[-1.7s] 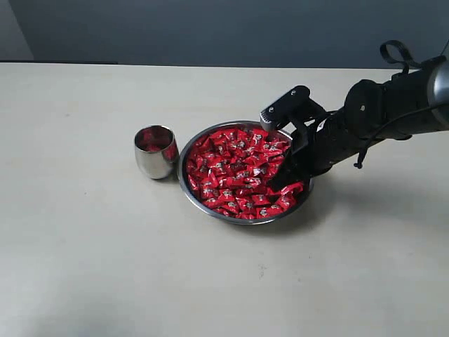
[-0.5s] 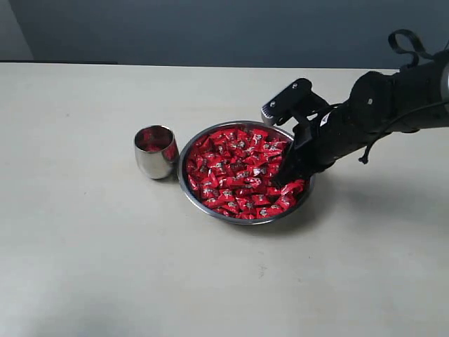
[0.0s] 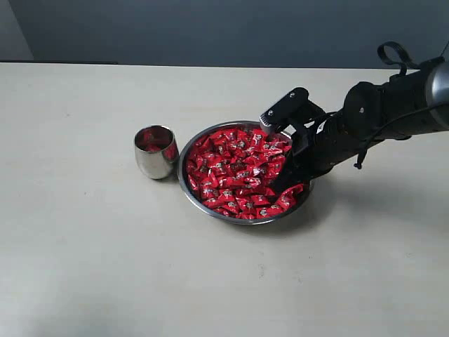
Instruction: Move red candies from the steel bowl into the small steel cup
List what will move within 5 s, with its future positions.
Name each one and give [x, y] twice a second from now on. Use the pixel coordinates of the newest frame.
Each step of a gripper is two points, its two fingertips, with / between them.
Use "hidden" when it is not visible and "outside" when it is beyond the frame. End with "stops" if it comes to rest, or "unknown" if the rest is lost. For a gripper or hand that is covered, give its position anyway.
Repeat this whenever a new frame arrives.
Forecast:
red wrapped candy: [274, 176] [275, 166] [258, 146] [188, 136] [147, 133] [156, 148] [155, 150] [155, 150] hidden [155, 150] [155, 150]
red wrapped candy: [253, 161] [253, 161] [253, 161] [253, 161] [253, 161] [253, 161] [253, 161] [253, 161] [253, 161] hidden [246, 148]
robot's right gripper: [286, 172]/[288, 171] [287, 161]/[287, 161] [269, 149]/[269, 149] [193, 127]/[193, 126] [153, 126]/[153, 126] [146, 126]/[164, 110] [236, 117]/[254, 107] [247, 151]/[264, 141] [240, 159]/[258, 150] [251, 165]/[256, 162] [254, 145]/[255, 144]

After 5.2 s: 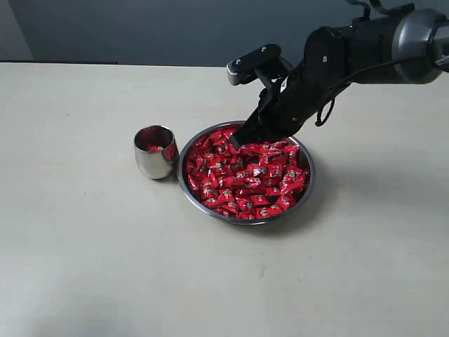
red wrapped candy: [245, 143] hidden [154, 117] hidden [159, 144] stops
robot's right gripper: [255, 139]/[256, 139] [230, 129]/[230, 129] [163, 121]/[163, 121] [154, 133]/[154, 133] [151, 142]/[161, 136] [177, 123]/[187, 116] [230, 164]/[240, 157] [226, 186]/[236, 180] [225, 188]/[235, 182] [221, 193]/[240, 181] [218, 191]/[239, 177]

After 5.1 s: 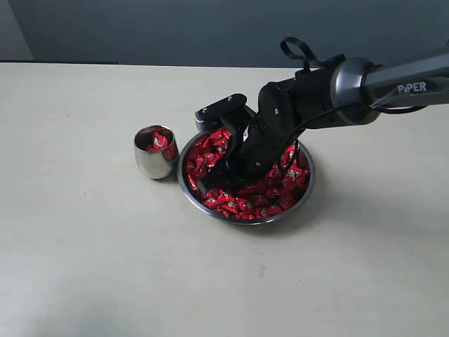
robot's right gripper: [220, 188]/[237, 178] [219, 186]/[234, 177] [226, 181]/[226, 181] [215, 187]/[237, 175] [214, 188]/[238, 174] [215, 189]/[238, 175] [215, 190]/[239, 177] [220, 189]/[240, 175] [230, 169]/[230, 169] [197, 122]/[198, 122] [148, 135]/[148, 135]

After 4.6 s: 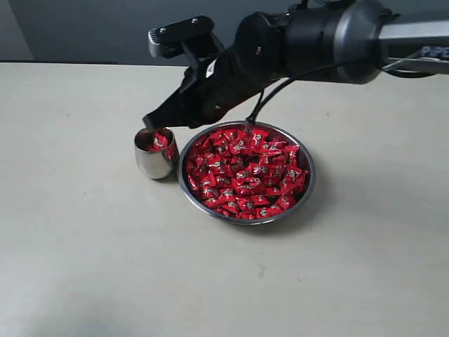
robot's right gripper: [176, 120]/[176, 119] [145, 140]/[146, 140] [141, 149]/[159, 139] [166, 134]/[182, 122] [230, 168]/[245, 158] [247, 150]/[263, 144] [238, 169]/[254, 162] [224, 175]/[246, 165] [219, 177]/[242, 168] [218, 174]/[241, 165] [226, 168]/[232, 166]

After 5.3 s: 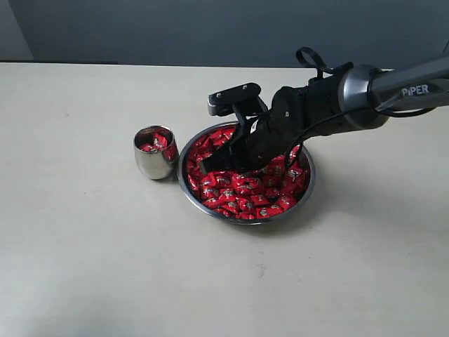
red wrapped candy: hidden hidden hidden hidden hidden hidden [178, 145] hidden hidden hidden [160, 140]
robot's right gripper: [229, 165]/[229, 165] [228, 164]/[232, 162] [223, 166]/[242, 158] [229, 174]/[248, 167] [238, 168]/[239, 168] [238, 148]/[238, 148] [192, 154]/[192, 153] [149, 132]/[150, 132] [148, 135]/[149, 134] [157, 134]/[157, 133] [157, 135]/[158, 135]

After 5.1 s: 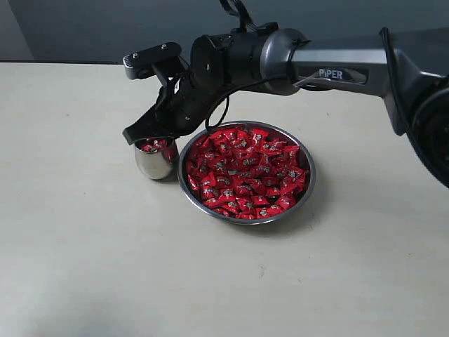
robot's right gripper: [154, 137]/[161, 134] [151, 135]/[167, 128] [160, 131]/[178, 120] [225, 151]/[243, 141] [245, 161]/[262, 153] [236, 161]/[260, 151] [235, 163]/[260, 153] [234, 165]/[259, 156] [243, 165]/[252, 162] [244, 145]/[254, 142] [213, 132]/[224, 128]

